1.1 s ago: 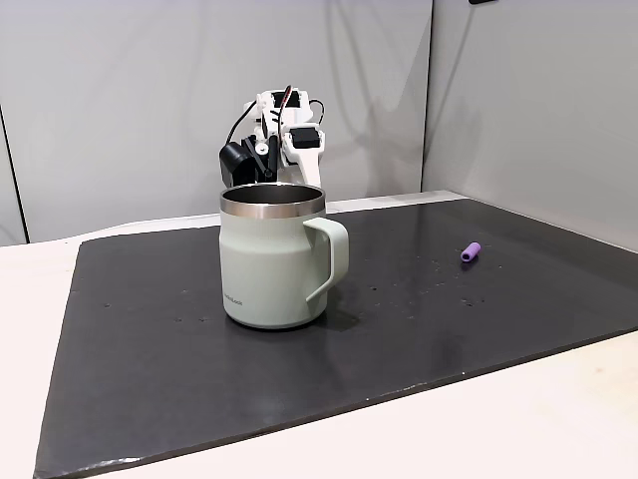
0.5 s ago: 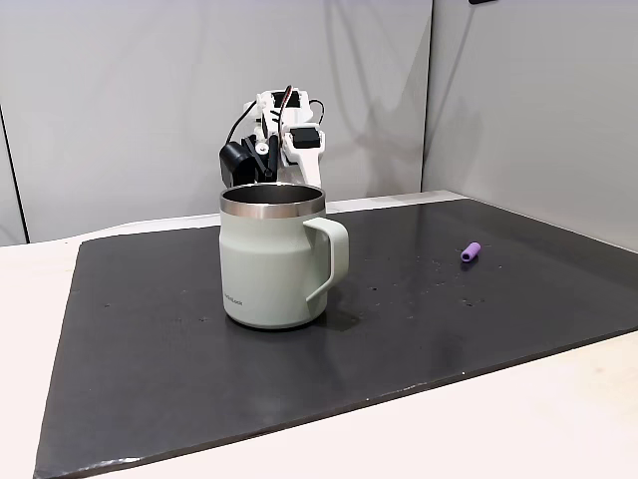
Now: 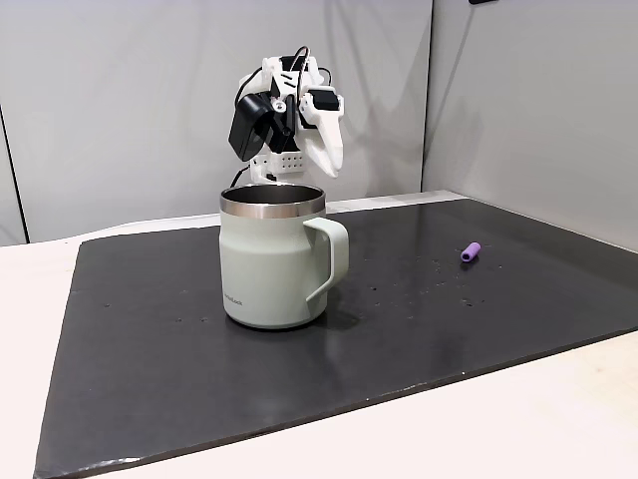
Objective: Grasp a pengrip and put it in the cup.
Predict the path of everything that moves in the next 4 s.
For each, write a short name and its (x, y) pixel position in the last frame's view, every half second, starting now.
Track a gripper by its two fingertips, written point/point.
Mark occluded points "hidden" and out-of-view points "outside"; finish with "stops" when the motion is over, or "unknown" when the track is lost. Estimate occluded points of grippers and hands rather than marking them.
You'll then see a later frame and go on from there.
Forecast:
purple pen grip: (471, 251) (471, 251) (471, 251) (471, 251) (471, 251) (472, 229) (387, 196) (302, 163) (251, 143)
white robot gripper: (334, 177)/(339, 170) (400, 185)/(407, 180) (439, 216)/(460, 217) (454, 237)/(475, 239) (466, 253)/(482, 256) (466, 229)/(481, 233) (384, 195)/(396, 199) (302, 161)/(310, 165) (253, 141)/(258, 145)

